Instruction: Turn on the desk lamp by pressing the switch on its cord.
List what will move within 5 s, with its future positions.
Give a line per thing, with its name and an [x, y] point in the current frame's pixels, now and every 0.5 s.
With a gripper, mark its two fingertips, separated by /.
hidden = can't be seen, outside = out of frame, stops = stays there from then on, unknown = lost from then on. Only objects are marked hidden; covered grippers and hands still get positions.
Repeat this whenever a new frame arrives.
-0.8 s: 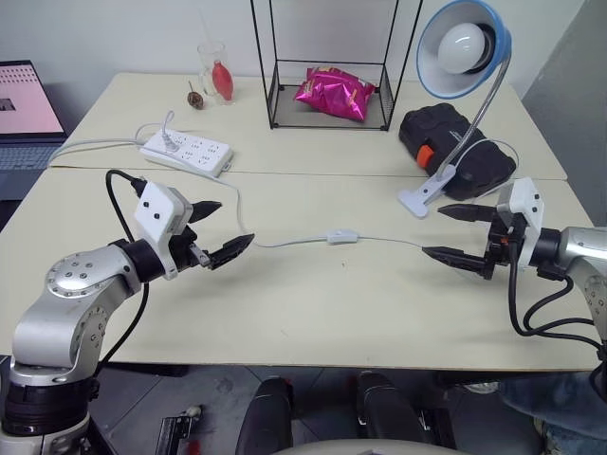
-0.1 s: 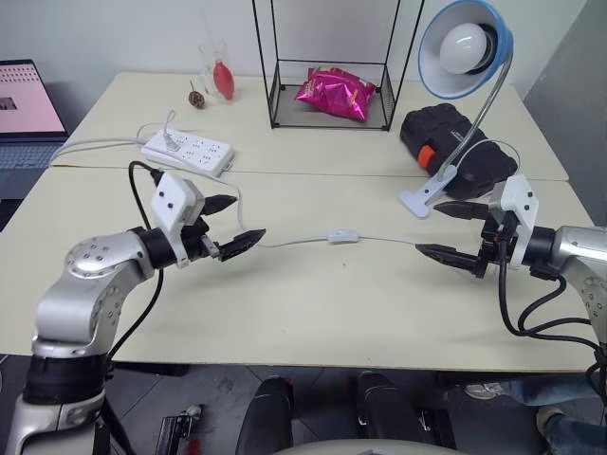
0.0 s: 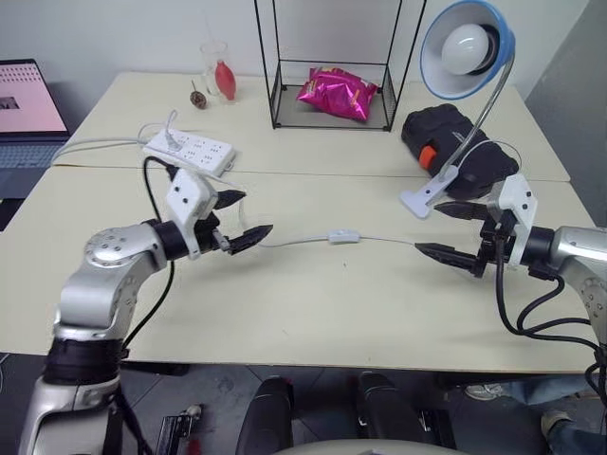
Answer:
white inline cord switch: [342, 237] [342, 237] [342, 237] [344, 234] [347, 228] [350, 221] [347, 217] stops
left gripper: [247, 193]/[274, 225] [320, 209]/[337, 235] [330, 222]/[344, 246] [337, 226]/[347, 247] [340, 221]/[348, 238] [342, 216]/[349, 228] [339, 213]/[347, 227] stops
right gripper: [432, 207]/[414, 245] [417, 217]/[394, 253] [421, 227]/[396, 263] [412, 237]/[390, 266] [382, 250]/[370, 263] [352, 264]/[351, 261] [348, 234]/[340, 220] [347, 224]/[335, 205] [344, 222]/[337, 210] [341, 220]/[339, 214] [346, 219]/[341, 208]

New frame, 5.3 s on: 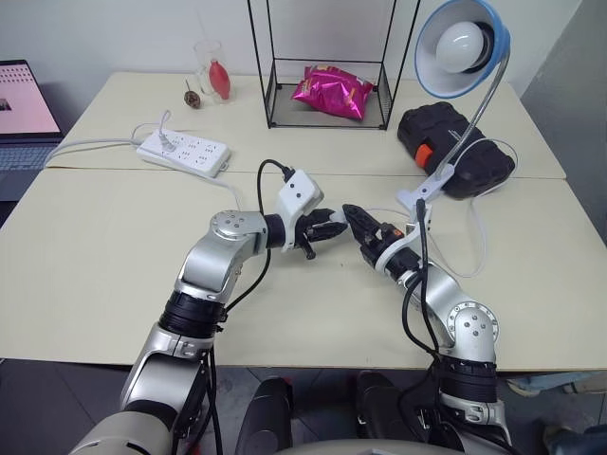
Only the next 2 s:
white inline cord switch: [347, 214] [348, 214] [348, 214] [347, 213] [331, 244]
left gripper: [337, 211]/[348, 225] [337, 212]/[349, 226] [337, 212]/[348, 225] [337, 210]/[348, 224] [323, 238]/[330, 252]
right gripper: [348, 219]/[342, 205] [346, 219]/[341, 208] [344, 221]/[342, 214] [350, 234]/[349, 230] [407, 219]/[384, 257]

